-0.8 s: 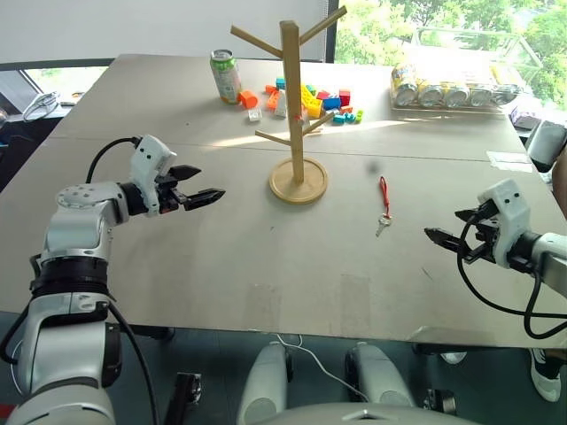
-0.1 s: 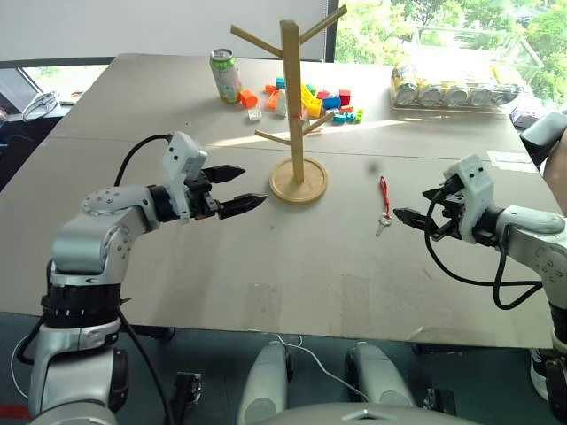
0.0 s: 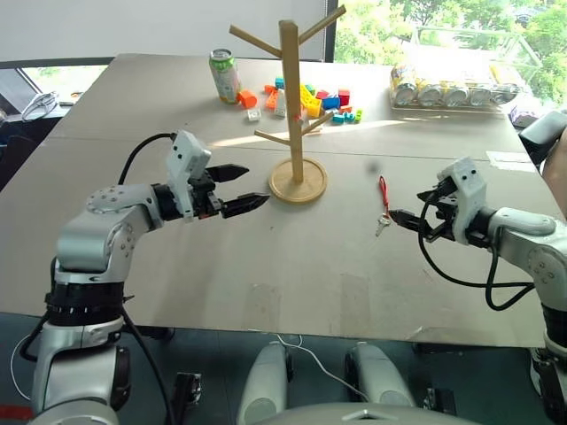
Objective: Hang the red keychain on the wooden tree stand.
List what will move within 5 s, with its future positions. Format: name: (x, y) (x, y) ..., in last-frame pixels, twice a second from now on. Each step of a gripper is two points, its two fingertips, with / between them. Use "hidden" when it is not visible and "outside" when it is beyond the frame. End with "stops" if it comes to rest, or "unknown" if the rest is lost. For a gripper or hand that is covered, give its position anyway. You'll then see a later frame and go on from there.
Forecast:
red keychain with key: (384, 206) (384, 206) (383, 203) (382, 200) (369, 185) (338, 168) (315, 159) (312, 153) (310, 152) (314, 144) (315, 143)
left gripper: (250, 169)/(270, 196) (287, 182)/(304, 216) (289, 180)/(307, 215) (291, 179)/(310, 213) (278, 169)/(304, 198) (262, 164)/(294, 188) (254, 162)/(289, 184) (252, 160)/(288, 181) (252, 158)/(288, 179) (257, 158)/(292, 179) (258, 157)/(294, 179)
right gripper: (416, 195)/(388, 212) (407, 190)/(380, 205) (399, 194)/(381, 204) (390, 198)/(382, 204) (374, 187)/(370, 191) (344, 168)/(340, 173) (322, 152)/(318, 158) (319, 148)/(315, 154) (317, 145)/(314, 151) (323, 140)/(319, 145) (325, 137)/(321, 142)

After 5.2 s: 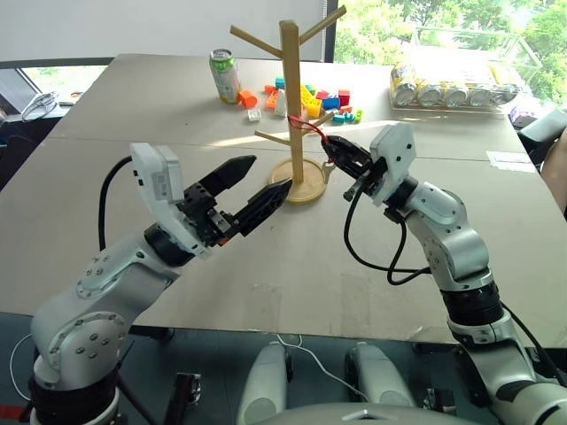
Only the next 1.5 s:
right gripper: (325, 136)/(321, 142) (324, 133)/(321, 138) (320, 140)/(316, 145) (314, 148)/(310, 153)

